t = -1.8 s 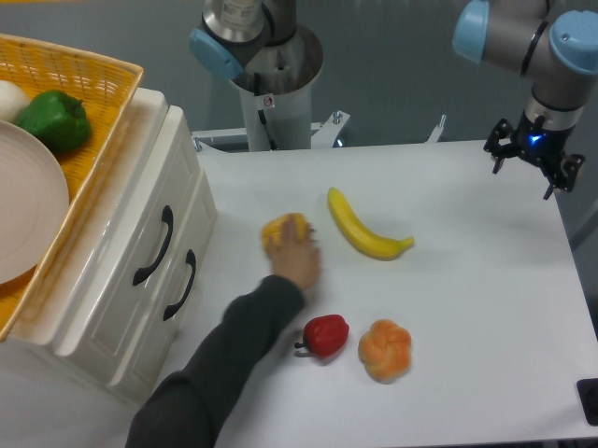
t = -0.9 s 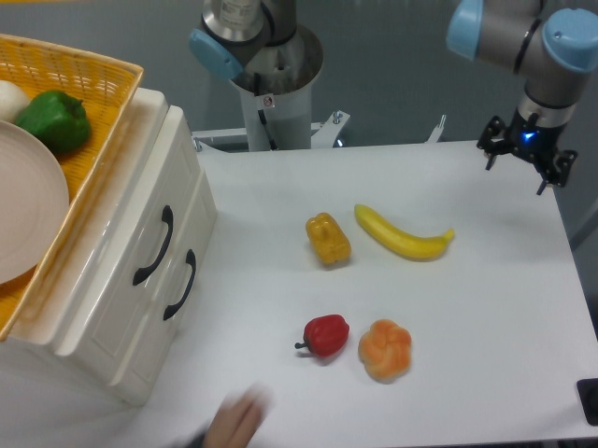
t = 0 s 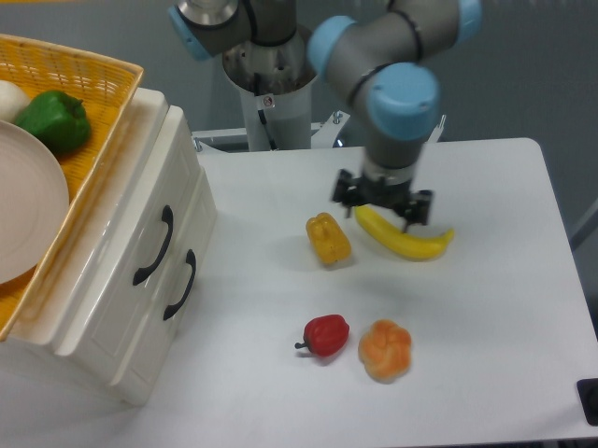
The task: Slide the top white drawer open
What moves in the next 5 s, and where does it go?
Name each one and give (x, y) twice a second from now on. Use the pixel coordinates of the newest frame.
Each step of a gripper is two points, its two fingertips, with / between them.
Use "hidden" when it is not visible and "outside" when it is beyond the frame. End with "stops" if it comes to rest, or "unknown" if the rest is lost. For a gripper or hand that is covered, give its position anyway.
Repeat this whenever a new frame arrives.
top white drawer: (61, 231) (61, 231) (61, 231) (61, 231) (61, 231) (61, 231) (62, 231) (68, 231) (78, 233) (90, 235) (111, 241)
gripper: (403, 227)/(352, 213) (299, 244)/(247, 227) (225, 238)/(173, 212) (219, 245)/(167, 219) (212, 260)/(159, 235) (208, 266)/(156, 241) (211, 269)/(160, 245) (221, 269)/(170, 246) (229, 270)/(178, 247) (239, 270)/(188, 248) (264, 275)/(212, 255)

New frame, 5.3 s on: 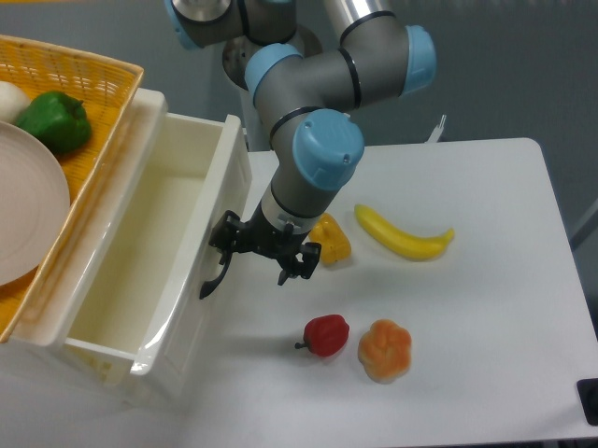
top white drawer: (125, 245) (143, 249) (159, 251) (167, 253) (163, 254) (161, 257) (160, 259) (162, 259) (162, 256) stops
gripper: (278, 278)/(225, 260) (294, 283)/(241, 266) (310, 282)/(257, 266) (318, 280)/(266, 266) (307, 286)/(256, 270) (305, 290)/(255, 274) (302, 293)/(254, 278) (303, 291)/(256, 276) (297, 284)/(251, 270) (293, 281)/(249, 267) (294, 278)/(251, 265)

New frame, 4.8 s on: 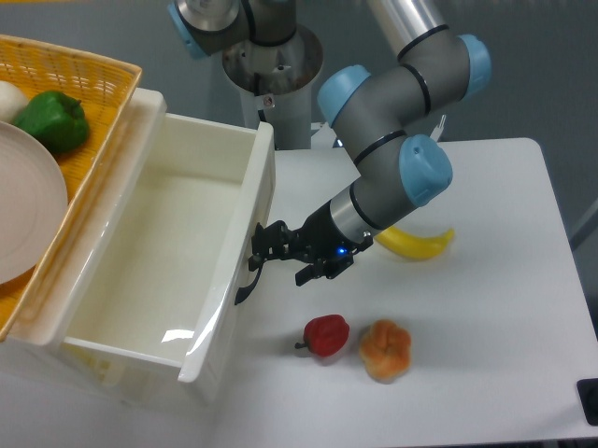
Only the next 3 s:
top white drawer: (162, 252) (163, 252) (166, 253) (172, 255) (178, 258) stops
gripper: (296, 279)/(252, 266) (295, 279)/(253, 265) (295, 281)/(254, 267) (311, 278)/(270, 264) (325, 274)/(280, 260) (367, 271)/(318, 261) (444, 266)/(390, 255)

